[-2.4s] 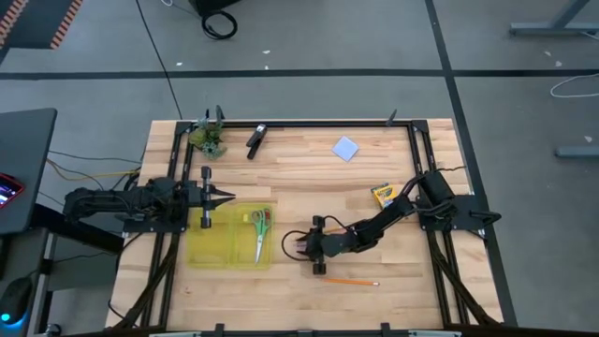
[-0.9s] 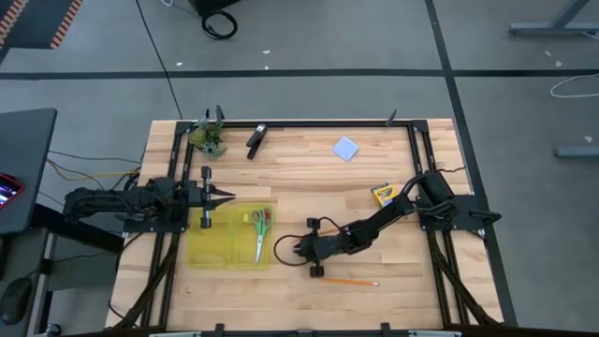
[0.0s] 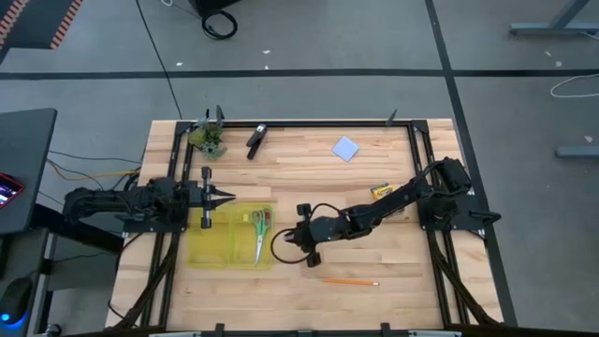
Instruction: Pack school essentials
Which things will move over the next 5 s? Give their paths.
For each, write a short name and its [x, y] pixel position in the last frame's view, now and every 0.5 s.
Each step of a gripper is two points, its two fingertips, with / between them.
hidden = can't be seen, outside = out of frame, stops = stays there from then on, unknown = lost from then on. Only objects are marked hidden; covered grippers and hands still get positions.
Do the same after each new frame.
robot's right gripper: [286, 240]/[285, 235] [271, 232]/[270, 228] [256, 239]/[253, 236] [255, 250]/[251, 248] [258, 249]/[254, 248] [266, 253]/[262, 251] [264, 251]/[260, 250] [265, 250]/[261, 249] [267, 252]/[260, 250] [264, 250]/[256, 247] [255, 244]/[248, 240]

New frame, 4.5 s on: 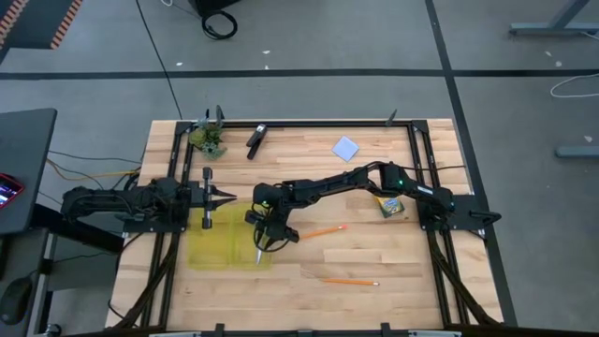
robot's right gripper: [264, 250]/[256, 247] [255, 244]/[248, 240] [254, 239]/[248, 233] [262, 227]/[259, 222] [281, 229]/[278, 224] [291, 232]/[290, 227] [314, 229]/[313, 224] [321, 233]/[320, 222] [319, 234]/[317, 224] [308, 240]/[306, 230] [300, 240]/[299, 235]

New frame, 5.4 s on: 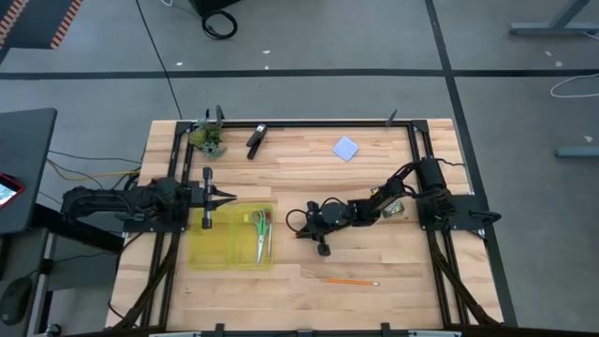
orange pencil: [319, 232] [317, 231] [309, 228] [301, 224] [294, 220] [289, 219] [278, 220] [267, 222] [264, 226] [264, 229] [265, 235]
robot's right gripper: [300, 240]/[299, 238] [298, 240]/[297, 238] [289, 239]/[288, 237] [278, 231]/[277, 229] [273, 229]/[272, 227] [271, 231]/[270, 229] [263, 231]/[262, 229] [252, 235]/[250, 234] [252, 243]/[250, 242] [254, 249]/[252, 248] [261, 254]/[259, 253]

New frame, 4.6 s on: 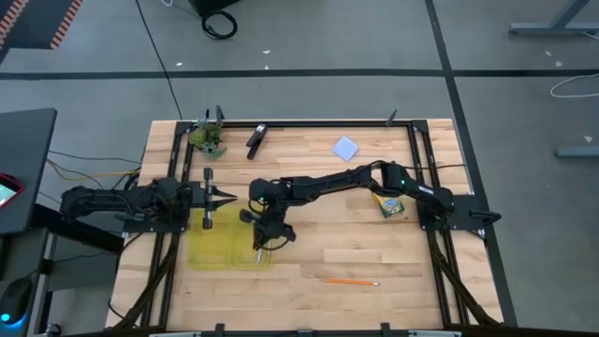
robot's right gripper: [255, 250]/[254, 250] [261, 255]/[259, 254] [264, 258]/[260, 257] [264, 256]/[258, 254] [256, 249]/[249, 246] [262, 247]/[256, 243] [275, 239]/[272, 236] [298, 232]/[296, 228] [307, 208]/[306, 203] [343, 171]/[344, 166] [369, 181]/[377, 172]

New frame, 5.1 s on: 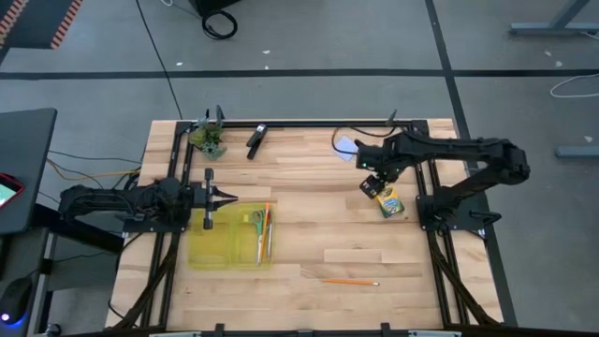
yellow crayon box: [387, 199] [387, 199] [387, 199] [385, 200] [380, 200] [380, 200] [379, 199] [368, 194] [354, 189] [336, 190] [308, 196]
robot's right gripper: [375, 186]/[385, 176] [386, 203]/[405, 190] [383, 207]/[402, 195] [380, 209]/[400, 198] [373, 208]/[392, 199] [374, 209]/[393, 200] [375, 210]/[392, 201] [371, 208]/[385, 199] [348, 201]/[361, 192] [327, 203]/[338, 193] [304, 211]/[314, 199]

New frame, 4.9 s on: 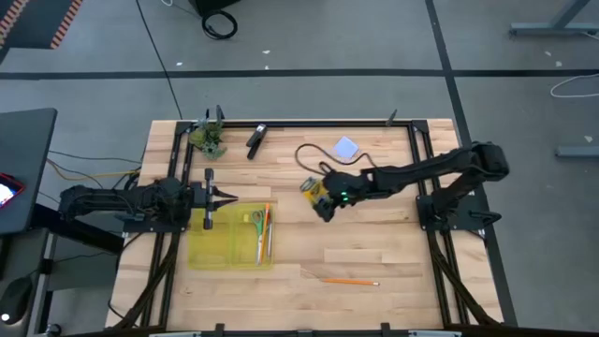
yellow crayon box: [317, 194] [271, 203] [251, 225] [249, 230] [248, 235] [255, 238] [256, 239] [251, 237] stops
robot's right gripper: [314, 208]/[324, 197] [274, 221]/[281, 205] [258, 241]/[260, 222] [256, 245]/[252, 225] [259, 235]/[247, 219] [263, 233]/[247, 227] [265, 234]/[248, 230] [266, 236]/[246, 230] [260, 218]/[242, 209] [269, 192]/[256, 175] [291, 169]/[284, 150]

